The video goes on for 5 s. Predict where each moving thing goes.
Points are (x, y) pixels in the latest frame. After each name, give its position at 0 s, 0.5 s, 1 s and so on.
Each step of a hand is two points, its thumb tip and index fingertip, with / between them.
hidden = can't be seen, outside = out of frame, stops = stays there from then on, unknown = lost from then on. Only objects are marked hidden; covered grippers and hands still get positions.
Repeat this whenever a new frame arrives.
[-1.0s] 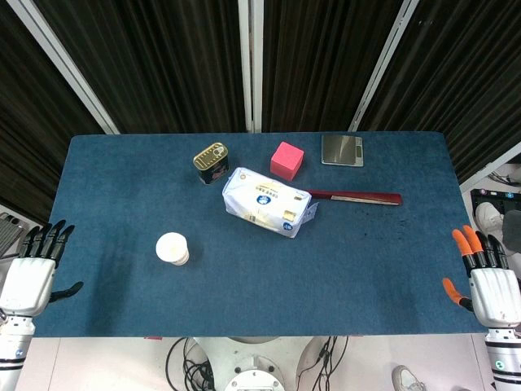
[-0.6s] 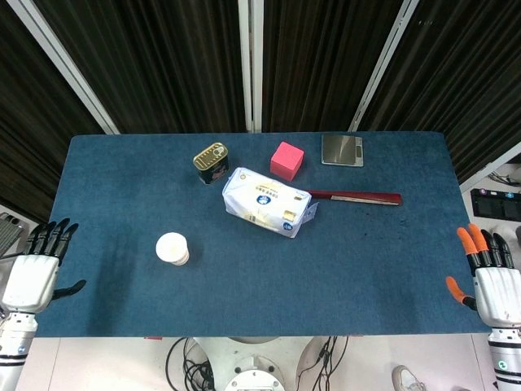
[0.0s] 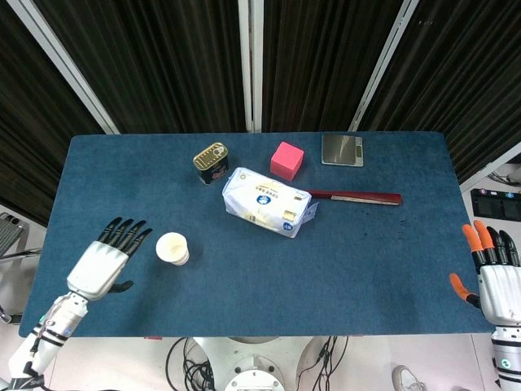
white paper cup: (173, 248) (173, 248) (173, 248) (174, 248) (183, 244) (192, 242) (191, 249) stops
left robot hand: (132, 283)/(151, 230) (169, 276)/(198, 232) (174, 266)/(195, 233) (175, 263)/(191, 235) (181, 258)/(191, 230) (186, 255)/(189, 227) (185, 264)/(187, 231) (182, 266)/(191, 224) (185, 269)/(205, 235) (193, 267)/(212, 241) (195, 262)/(211, 237)
right robot hand: (453, 275)/(465, 226) (457, 276)/(473, 227) (457, 274)/(473, 226) (457, 272)/(472, 226) (458, 271)/(472, 225) (459, 270)/(474, 224) stops

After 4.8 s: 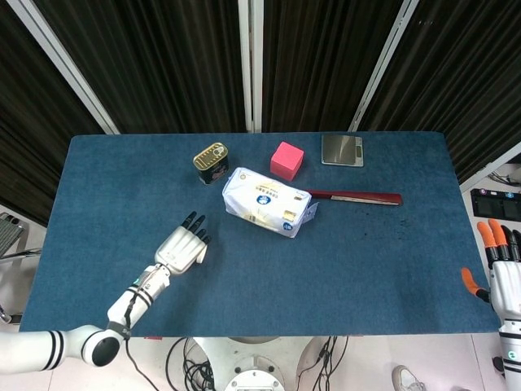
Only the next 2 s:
white paper cup: (186, 248) (194, 247) (182, 246) (174, 247) (171, 248)
left robot hand: (194, 263)/(209, 239) (198, 260)/(212, 234) (188, 256)/(192, 228) (181, 256)/(179, 228) (180, 260)/(174, 221)

